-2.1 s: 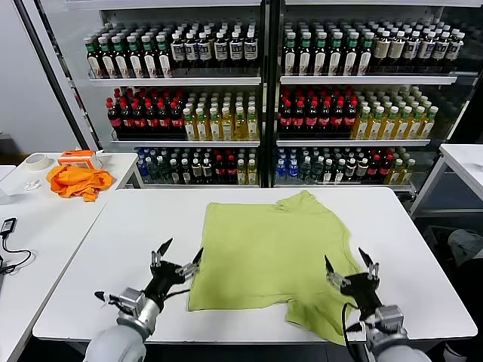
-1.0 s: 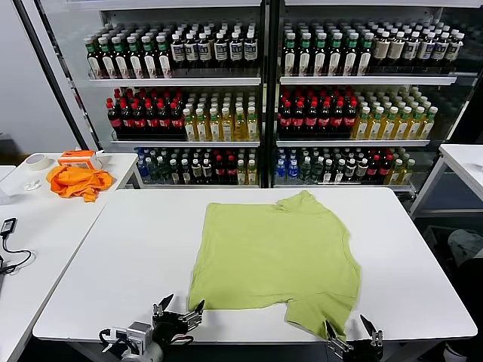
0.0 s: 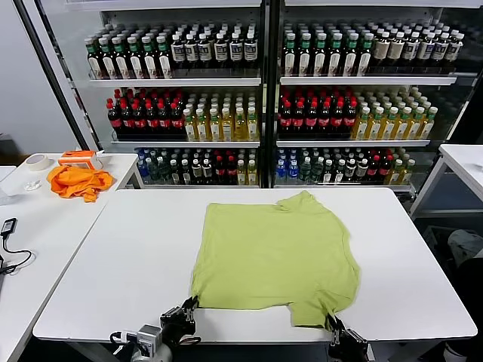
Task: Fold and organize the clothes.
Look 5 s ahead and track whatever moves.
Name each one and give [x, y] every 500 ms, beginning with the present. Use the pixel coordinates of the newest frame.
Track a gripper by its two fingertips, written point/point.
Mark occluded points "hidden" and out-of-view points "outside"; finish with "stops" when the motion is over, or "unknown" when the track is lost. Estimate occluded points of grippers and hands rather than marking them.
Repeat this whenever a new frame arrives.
green t-shirt: [276, 257] [273, 259] [269, 269] [269, 259] [273, 254] [273, 254] [273, 255] [272, 255] [272, 256] [270, 264] [266, 275]
robot's left gripper: [195, 296]/[197, 297] [180, 291]/[182, 291] [174, 295]/[176, 296] [185, 261]/[186, 262] [199, 249]/[200, 249] [195, 249]/[198, 250] [181, 248]/[199, 252] [184, 266]/[206, 271] [194, 275]/[201, 277] [191, 291]/[193, 291] [184, 298]/[188, 300]
robot's right gripper: [331, 312]/[329, 313] [338, 315]/[336, 315] [339, 311]/[336, 312] [335, 288]/[332, 288] [334, 283]/[332, 283] [336, 278]/[327, 278] [361, 289]/[333, 289] [359, 296]/[335, 295] [346, 297]/[341, 297] [345, 310]/[343, 310] [349, 315]/[342, 315]

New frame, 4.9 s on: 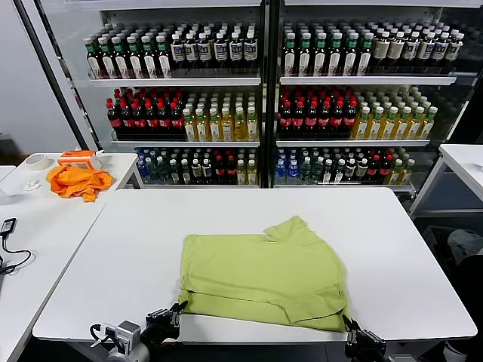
green t-shirt: [266, 275] [266, 276] [265, 277] [265, 277] [265, 277] [265, 277] [265, 277] [265, 278] [265, 280] [264, 287] [263, 290]
robot's left gripper: [186, 300]/[188, 301] [177, 279]/[194, 285] [178, 248]/[204, 255] [178, 233]/[202, 238] [175, 230]/[198, 235] [177, 232]/[198, 236] [189, 236]/[196, 237] [193, 232]/[194, 233] [192, 236]/[193, 236] [194, 248]/[195, 248] [192, 251]/[193, 251]
robot's right gripper: [346, 318]/[342, 318] [364, 286]/[341, 288] [343, 243]/[313, 243] [322, 222]/[296, 221] [313, 220]/[289, 219] [309, 221]/[288, 221] [301, 222]/[293, 222] [300, 219]/[299, 219] [308, 229]/[306, 229] [318, 249]/[316, 249] [319, 260]/[317, 260]

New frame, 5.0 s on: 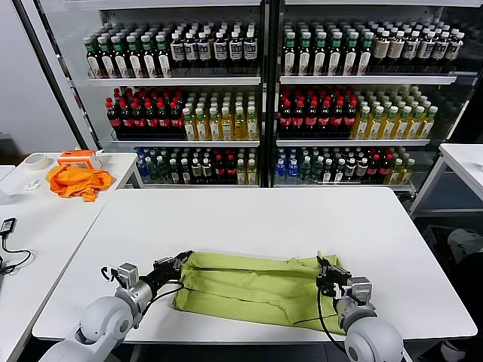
green t-shirt: [263, 290] [263, 292] [263, 292] [263, 292] [264, 292] [265, 292] [266, 292] [219, 284] [183, 280] [173, 279] [186, 279]
robot's left gripper: [192, 251]/[193, 251] [191, 257]/[192, 258] [184, 259]/[187, 261] [175, 258]/[195, 261] [173, 269]/[200, 269] [179, 273]/[200, 273] [191, 273]/[196, 273] [163, 256]/[165, 256] [81, 244]/[83, 244] [132, 244]/[134, 245] [184, 251]/[186, 251]
robot's right gripper: [319, 260]/[317, 260] [314, 266]/[312, 266] [320, 271]/[314, 272] [340, 273]/[315, 277] [343, 277]/[311, 281] [343, 278]/[311, 283] [346, 278]/[314, 284] [349, 275]/[317, 280] [350, 270]/[318, 276] [358, 268]/[325, 274] [365, 269]/[332, 274]

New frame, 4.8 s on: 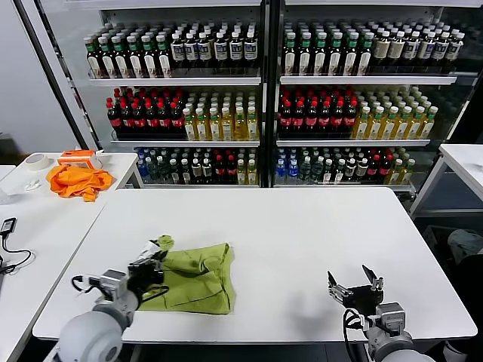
green t-shirt: [184, 279] [189, 278] [189, 279] [189, 279] [189, 279] [188, 278] [165, 278] [159, 276] [159, 276] [189, 281] [207, 284]
robot's left gripper: [168, 249]/[169, 250] [202, 253]/[203, 253] [208, 248]/[222, 251] [146, 252]/[175, 256] [140, 269]/[167, 270] [153, 274]/[164, 275] [135, 264]/[137, 264] [89, 232]/[92, 233] [193, 258]/[195, 259] [219, 237]/[230, 239] [162, 216]/[191, 224]
robot's right gripper: [363, 269]/[329, 274] [365, 270]/[332, 274] [362, 269]/[330, 273] [355, 265]/[323, 270] [351, 262]/[320, 268] [349, 261]/[318, 267] [350, 259]/[319, 264] [348, 260]/[317, 265] [353, 263]/[321, 268] [347, 256]/[316, 262] [286, 269]/[258, 276]

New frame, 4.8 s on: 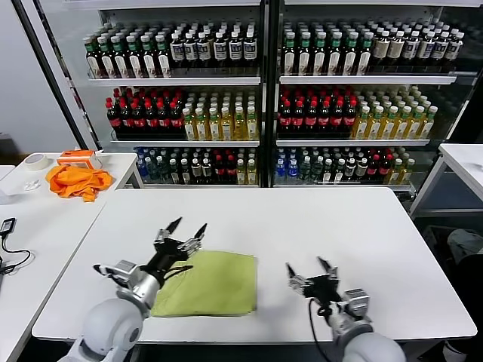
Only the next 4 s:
robot's left gripper: [184, 218]/[207, 223] [147, 216]/[177, 225] [142, 216]/[173, 226] [142, 219]/[172, 229] [144, 220]/[174, 229] [147, 223]/[176, 233] [145, 222]/[175, 231] [133, 221]/[163, 229] [121, 220]/[152, 227]
robot's right gripper: [315, 261]/[285, 266] [267, 279]/[239, 286] [253, 289]/[235, 292] [254, 274]/[252, 274] [298, 253]/[296, 254] [282, 261]/[272, 262] [279, 266]/[253, 270] [326, 228]/[296, 232] [353, 215]/[321, 219]

